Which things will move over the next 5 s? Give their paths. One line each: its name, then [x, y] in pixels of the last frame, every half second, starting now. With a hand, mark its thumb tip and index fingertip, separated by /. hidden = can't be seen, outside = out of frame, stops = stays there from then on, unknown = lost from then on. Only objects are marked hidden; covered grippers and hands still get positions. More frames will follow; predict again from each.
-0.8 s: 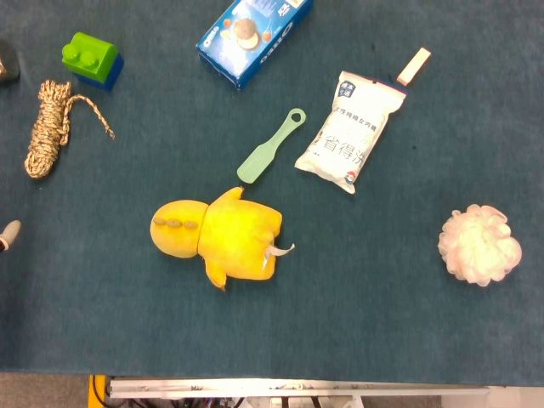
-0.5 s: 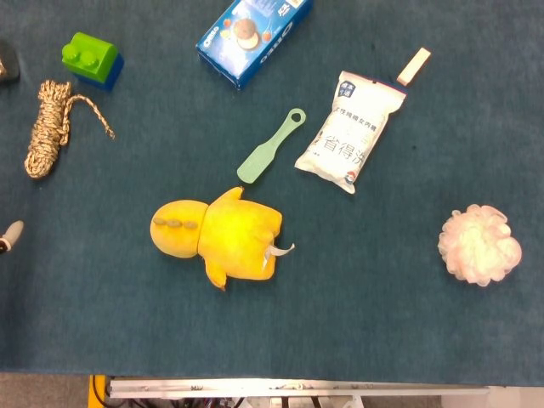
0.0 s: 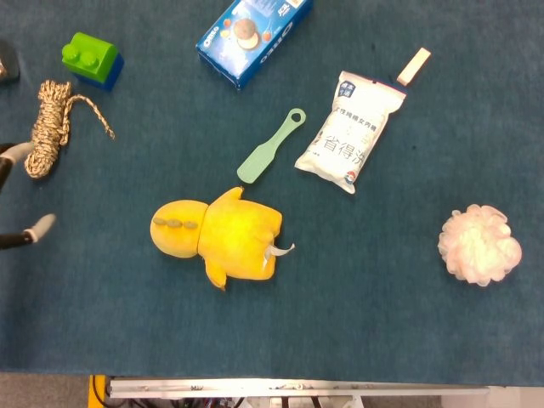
yellow plush toy: [218, 235] [218, 235] [218, 235] [218, 235] [218, 236] [217, 236] [218, 236] [217, 235] [217, 229] [218, 225] [218, 224]
five-fingered robot hand: [53, 217]/[31, 146] [116, 207]/[112, 138] [164, 215]/[169, 149] [195, 232]/[202, 168] [211, 239]/[218, 176] [216, 238]/[221, 177] [217, 239]/[222, 174] [232, 249]/[238, 186] [223, 234]/[226, 172] [226, 238]/[231, 170] [231, 253]/[239, 184]

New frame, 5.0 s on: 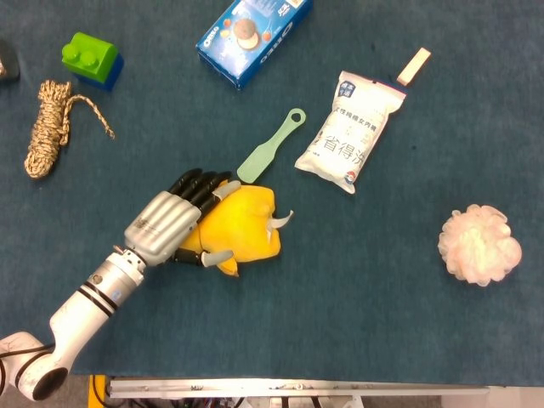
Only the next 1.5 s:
five-fingered robot hand: [231, 253]/[239, 184] [216, 236]/[220, 168] [177, 211]/[171, 136] [73, 199]/[43, 110]

